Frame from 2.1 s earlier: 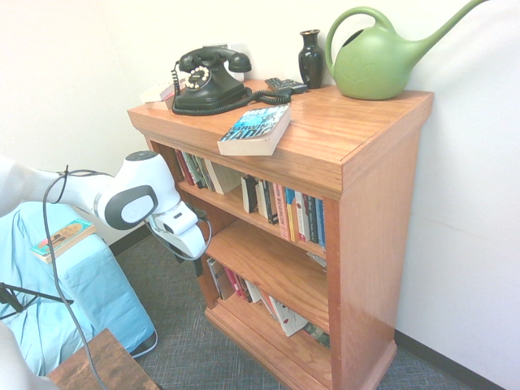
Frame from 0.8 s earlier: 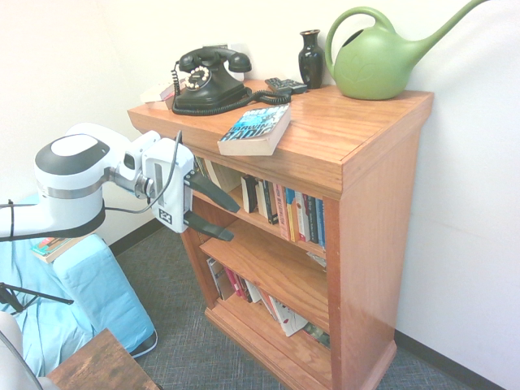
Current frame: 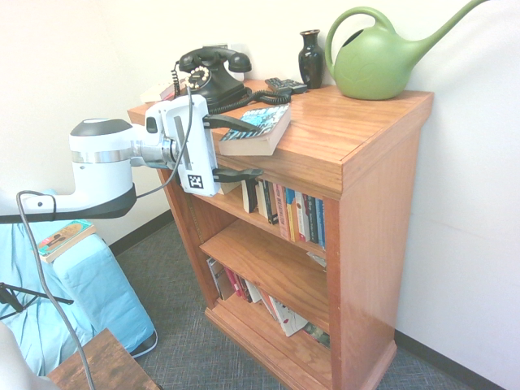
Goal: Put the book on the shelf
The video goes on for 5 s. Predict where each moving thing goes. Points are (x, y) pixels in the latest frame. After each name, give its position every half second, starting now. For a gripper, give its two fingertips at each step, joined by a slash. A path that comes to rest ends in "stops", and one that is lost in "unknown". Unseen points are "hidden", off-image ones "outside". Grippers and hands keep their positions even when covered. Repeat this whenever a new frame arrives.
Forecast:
blue paperback book: (256, 130) (261, 128) (262, 127) (262, 128) (266, 128) (251, 123) (158, 151) (137, 189) (173, 201) (203, 197) (198, 193)
gripper: (255, 130)/(260, 169) (267, 120)/(271, 158) (266, 121)/(270, 160) (260, 126)/(264, 157) (267, 134)/(268, 148) (252, 134)/(253, 142) (147, 173)/(148, 179) (126, 237)/(125, 237) (175, 236)/(172, 235) (200, 222)/(196, 223) (200, 222)/(196, 222)

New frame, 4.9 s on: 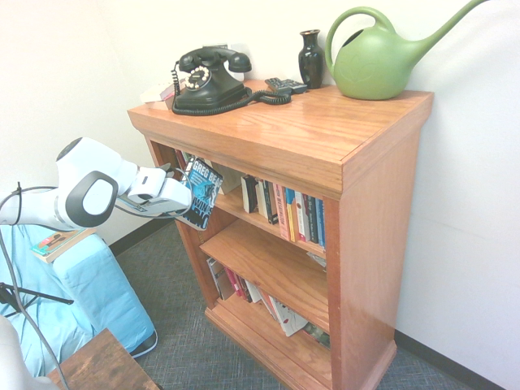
blue paperback book: (197, 193) (201, 193) (209, 185) (212, 183) (215, 181) (216, 179) (217, 177) (217, 175) (220, 175) (221, 175) (225, 178)
gripper: (199, 222)/(195, 222) (205, 221)/(201, 221) (213, 206)/(209, 207) (218, 203)/(214, 204) (218, 204)/(214, 205) (221, 200)/(217, 201) (217, 197)/(213, 197) (213, 195)/(209, 194) (217, 196)/(213, 195) stops

